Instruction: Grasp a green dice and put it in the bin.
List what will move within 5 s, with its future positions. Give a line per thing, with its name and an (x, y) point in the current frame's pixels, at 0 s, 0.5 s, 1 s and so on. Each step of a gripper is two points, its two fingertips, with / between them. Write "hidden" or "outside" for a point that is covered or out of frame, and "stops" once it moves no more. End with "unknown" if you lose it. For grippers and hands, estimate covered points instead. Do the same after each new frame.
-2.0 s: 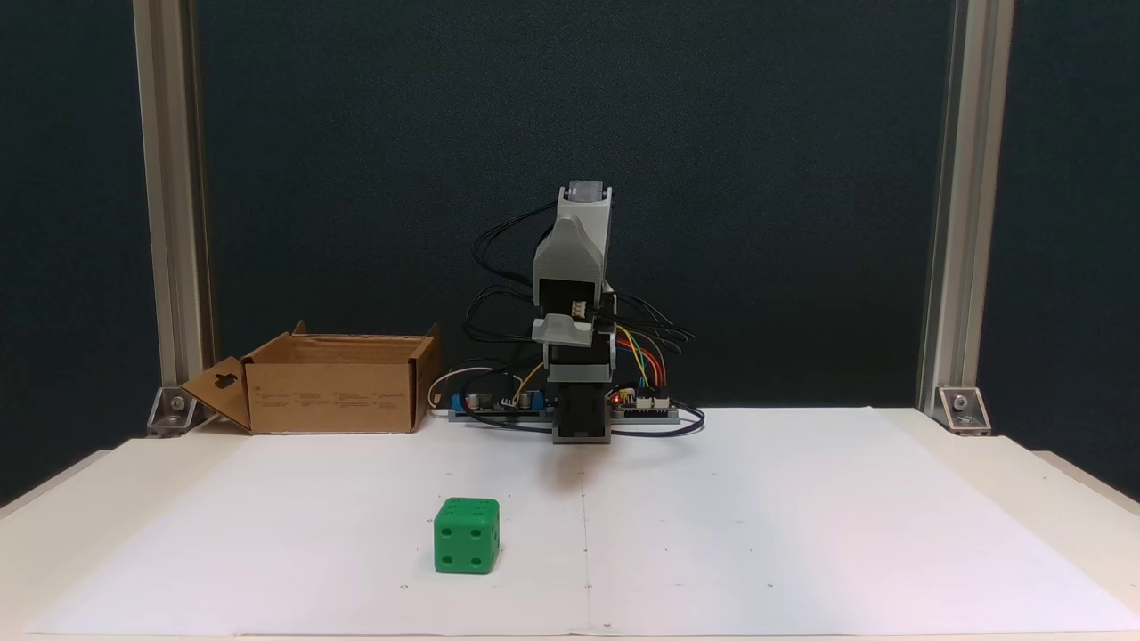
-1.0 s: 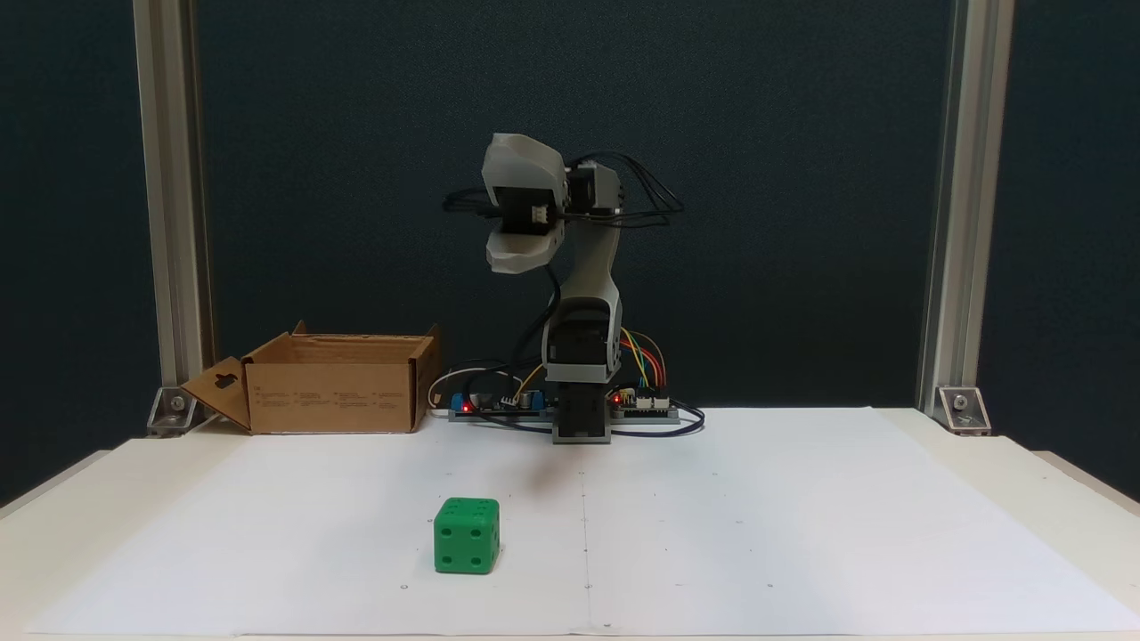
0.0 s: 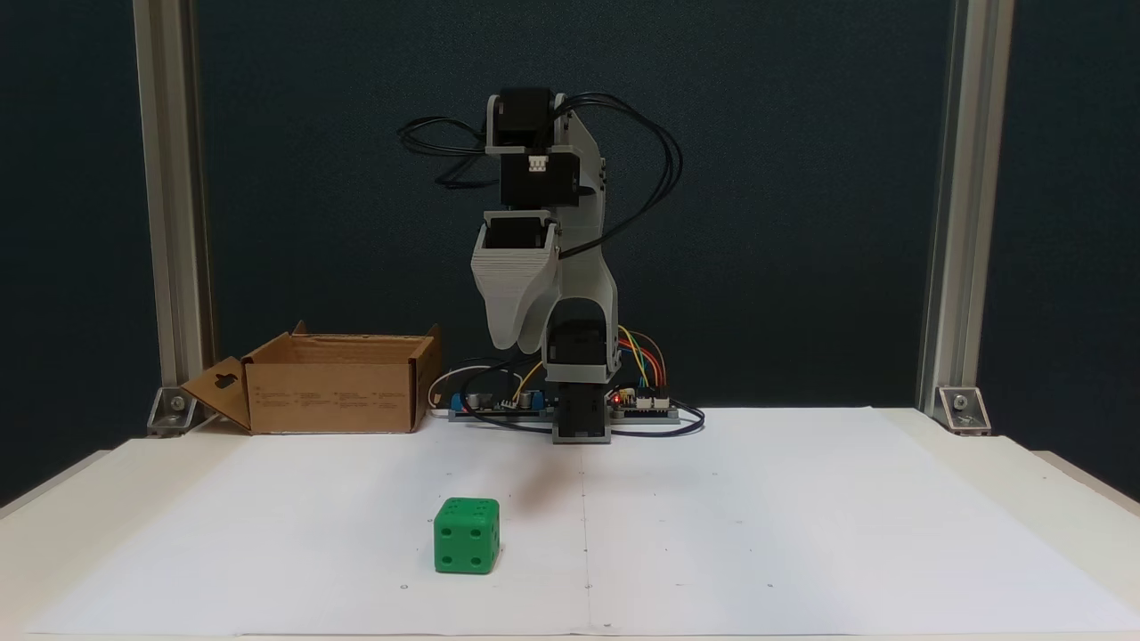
gripper: (497, 341)/(528, 350) (426, 332)/(481, 350) (436, 373)/(490, 383) (420, 430)/(478, 430) (402, 443)/(465, 439) (423, 480)/(481, 463) (431, 526)/(486, 496) (435, 564)/(488, 524) (440, 573)/(488, 532) (434, 581)/(479, 545) (436, 598)/(480, 559)

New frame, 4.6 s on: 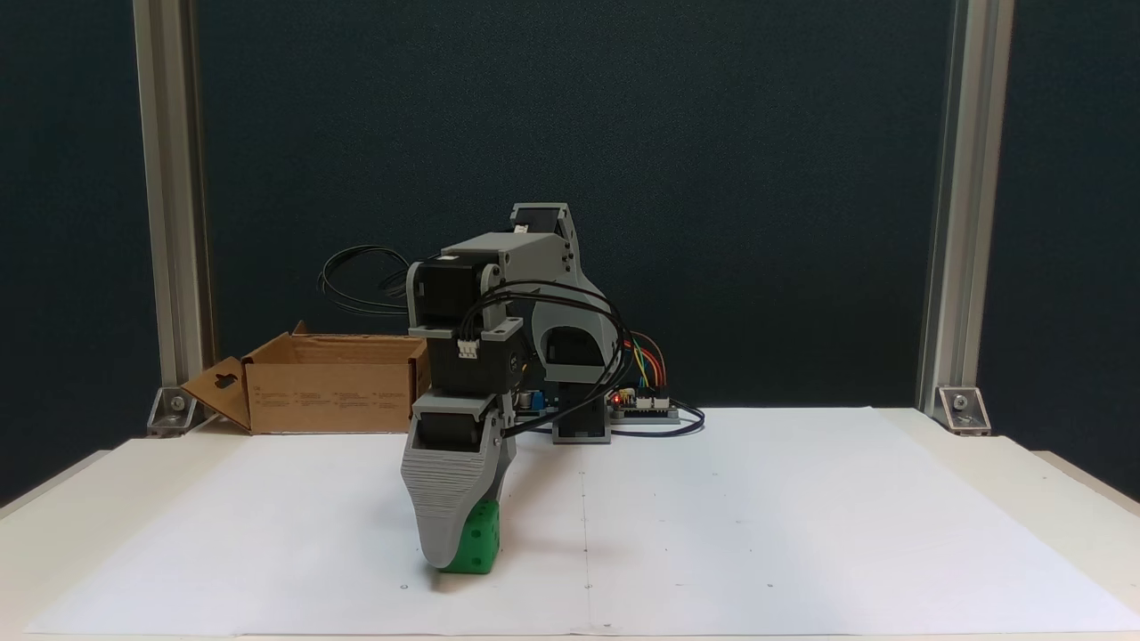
green dice: (467, 536) (467, 536) (470, 532) (414, 433) (357, 334) (314, 262) (326, 299) hidden hidden hidden hidden
gripper: (434, 581)/(479, 545) (438, 597)/(479, 561) (457, 587)/(478, 568) (412, 354)/(437, 365) (248, 249)/(282, 268) (269, 253)/(288, 267) (290, 321)/(306, 329) (275, 301)/(307, 318) (245, 198)/(293, 232) (309, 91)/(359, 166) (443, 177)/(480, 250)

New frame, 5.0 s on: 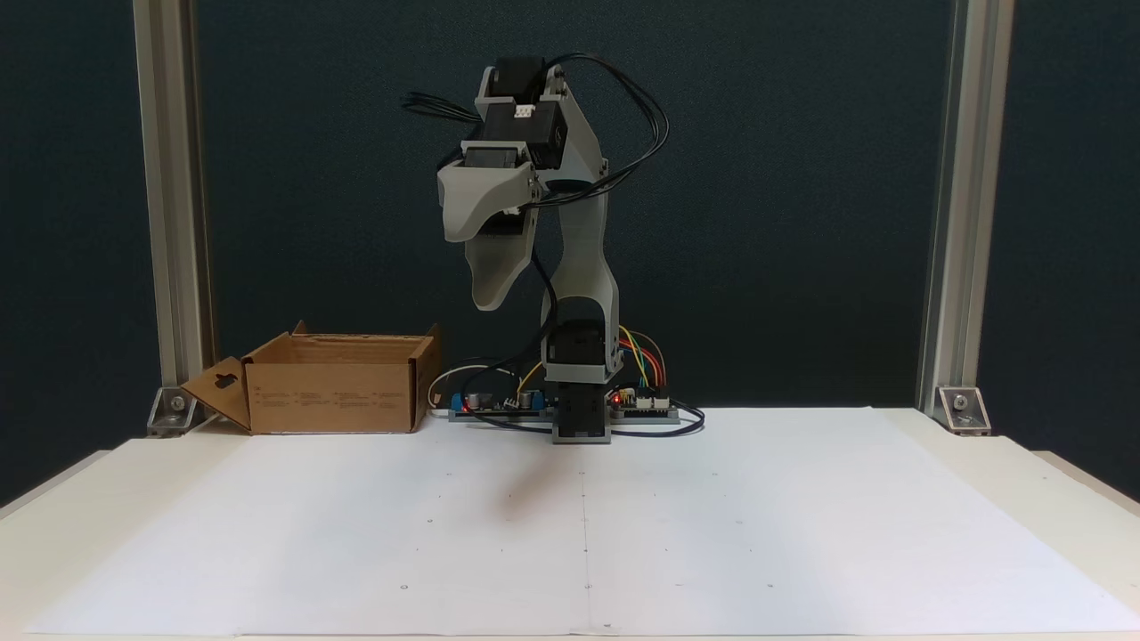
gripper: (443, 177)/(480, 250) (524, 146)/(544, 236) (563, 53)/(580, 153) outside/(581, 75) (553, 56)/(581, 131) (554, 141)/(583, 221) (556, 240)/(584, 318) (558, 196)/(584, 268) (581, 173)/(599, 243) (586, 172)/(599, 243) (580, 185)/(586, 257)

